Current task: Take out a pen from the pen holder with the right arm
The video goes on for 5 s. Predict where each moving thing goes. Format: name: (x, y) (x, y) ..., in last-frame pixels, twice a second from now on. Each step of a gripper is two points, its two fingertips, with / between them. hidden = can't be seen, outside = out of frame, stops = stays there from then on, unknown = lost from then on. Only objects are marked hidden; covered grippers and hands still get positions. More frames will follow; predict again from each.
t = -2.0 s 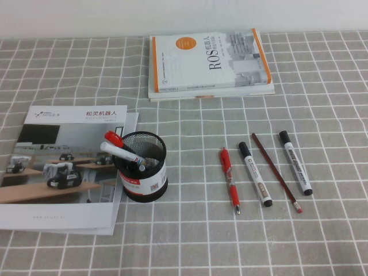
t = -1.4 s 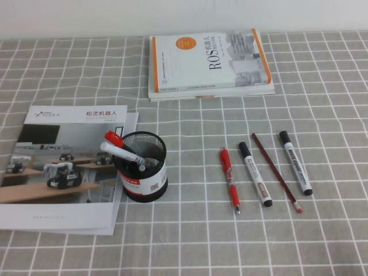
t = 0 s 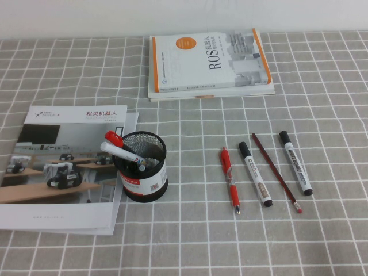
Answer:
black robot gripper: outside outside outside (294, 175)/(295, 164) (180, 175)/(187, 164) (154, 176)/(169, 150) (139, 176)/(158, 144) (142, 176)/(159, 150) (139, 176)/(154, 159) (142, 172)/(151, 163) (142, 169)/(150, 161)

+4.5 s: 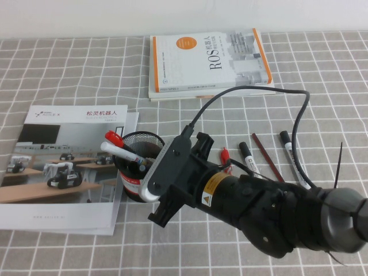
gray pen: (145, 171) hidden hidden hidden hidden hidden (148, 147) (182, 125) (266, 125) (308, 167) (296, 178)
white marker: (129, 156) (131, 154) (132, 152) (133, 151) (133, 151) (137, 146) (135, 146) stops
red-capped marker: (130, 153) (131, 151) (132, 149) (132, 148) (132, 148) (132, 148) (134, 156) (135, 159) stops
black robot gripper: (142, 172)/(151, 163) (142, 169)/(150, 161) (143, 165)/(150, 158) (143, 163)/(150, 157) (143, 163)/(150, 157) (140, 150)/(147, 141) (145, 139)/(153, 128) (180, 110)/(188, 97) (269, 103)/(272, 87) (304, 137)/(316, 137) (285, 145)/(294, 143)

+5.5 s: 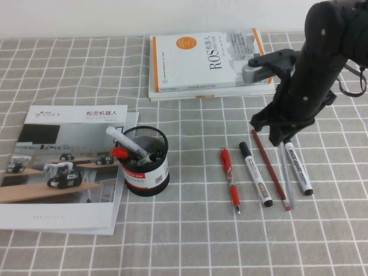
gray pen: (286, 176) (286, 168) (290, 176) (289, 171) (283, 171) stops
black robot gripper: (274, 144)/(284, 142) (274, 136)/(284, 133) (273, 146)/(283, 142) (271, 142)/(281, 138) (265, 141)/(282, 136) (269, 112)/(282, 106) (317, 138)/(328, 134) outside outside outside outside

